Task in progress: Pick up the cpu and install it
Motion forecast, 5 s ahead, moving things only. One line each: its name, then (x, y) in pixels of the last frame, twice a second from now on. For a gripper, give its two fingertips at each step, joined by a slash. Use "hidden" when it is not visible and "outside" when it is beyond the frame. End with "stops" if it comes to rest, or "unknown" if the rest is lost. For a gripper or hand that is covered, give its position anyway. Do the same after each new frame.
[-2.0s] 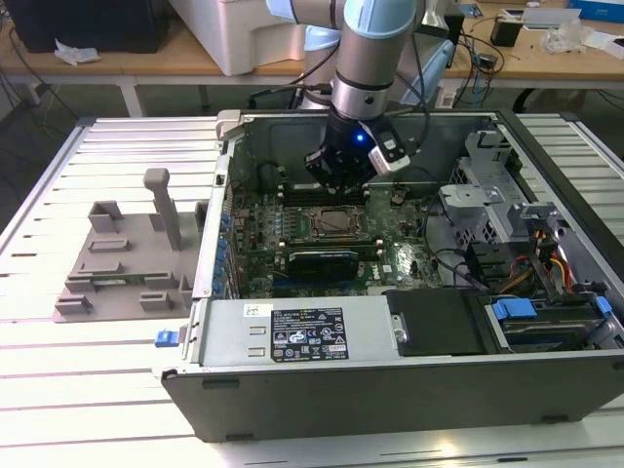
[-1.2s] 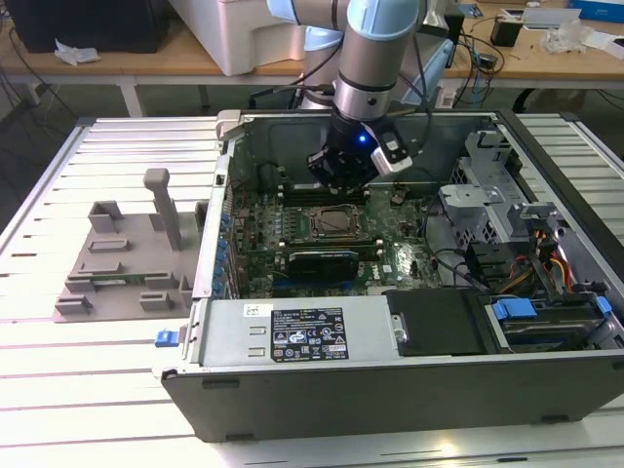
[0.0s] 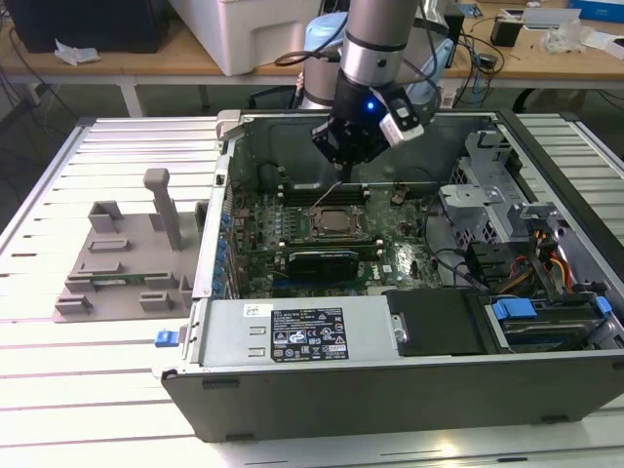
thin metal CPU socket lever: (326, 195) (328, 197) (330, 198) (330, 198) (330, 198) (330, 199) (330, 201) (331, 203) (331, 205) stops
gripper: (343, 179)/(342, 179) (343, 174)/(343, 174) (332, 177)/(332, 177) (328, 186)/(328, 186) (326, 192)/(326, 192) (325, 195)/(324, 195) (325, 196)/(325, 196) (328, 198)/(328, 198) (334, 200)/(333, 200) (338, 202)/(338, 202) (340, 204)/(340, 204)

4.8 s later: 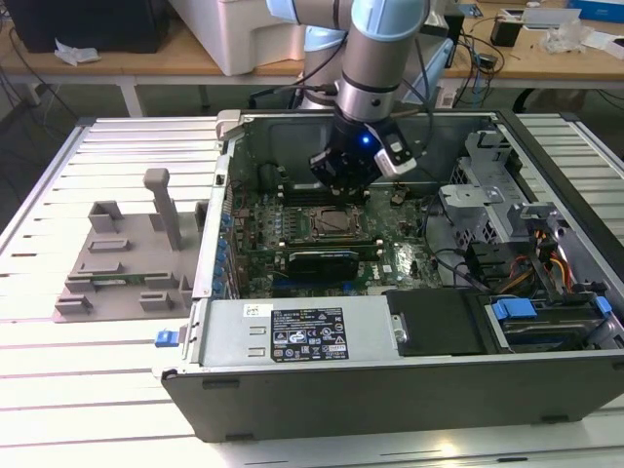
gripper: (340, 203)/(340, 203) (341, 207)/(341, 207) (343, 206)/(343, 206) (345, 203)/(345, 203) (346, 203)/(346, 203) (347, 213)/(347, 213) (348, 218)/(348, 218) (350, 201)/(350, 201) (351, 193)/(351, 193) (351, 193)/(351, 193) (353, 207)/(353, 207)

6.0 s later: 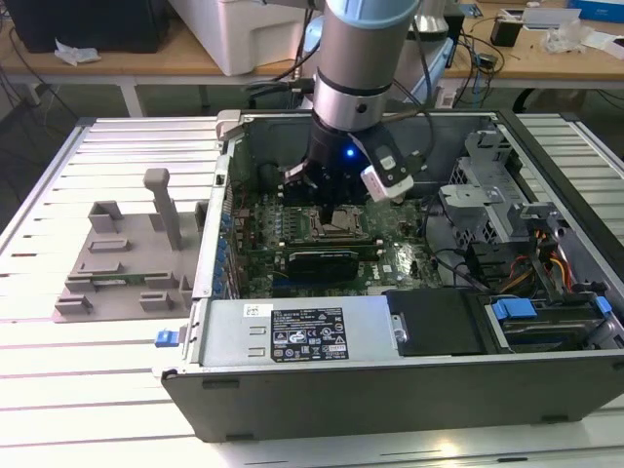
gripper: (324, 216)/(324, 216) (323, 224)/(323, 224) (312, 232)/(312, 232) (310, 238)/(309, 238) (307, 238)/(307, 238) (306, 237)/(306, 237) (306, 235)/(305, 235) (306, 239)/(306, 239) (307, 230)/(307, 231) (316, 230)/(316, 230) (326, 230)/(326, 230)

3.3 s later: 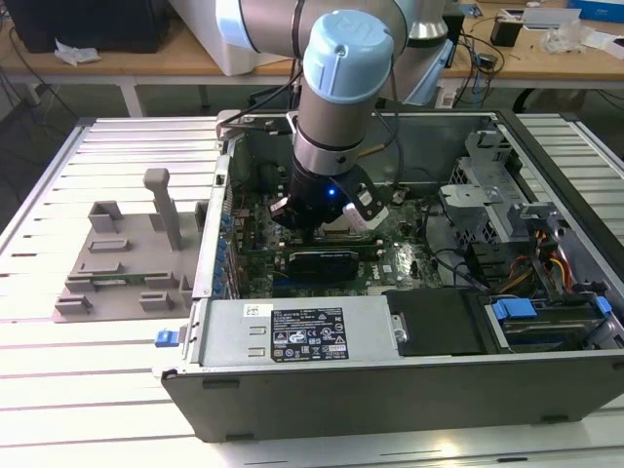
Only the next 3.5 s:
gripper: (306, 237)/(306, 237) (306, 234)/(306, 234) (313, 230)/(313, 230) (323, 231)/(323, 231) (334, 224)/(333, 224) (336, 214)/(336, 214) (338, 199)/(337, 200) (339, 184)/(339, 184)

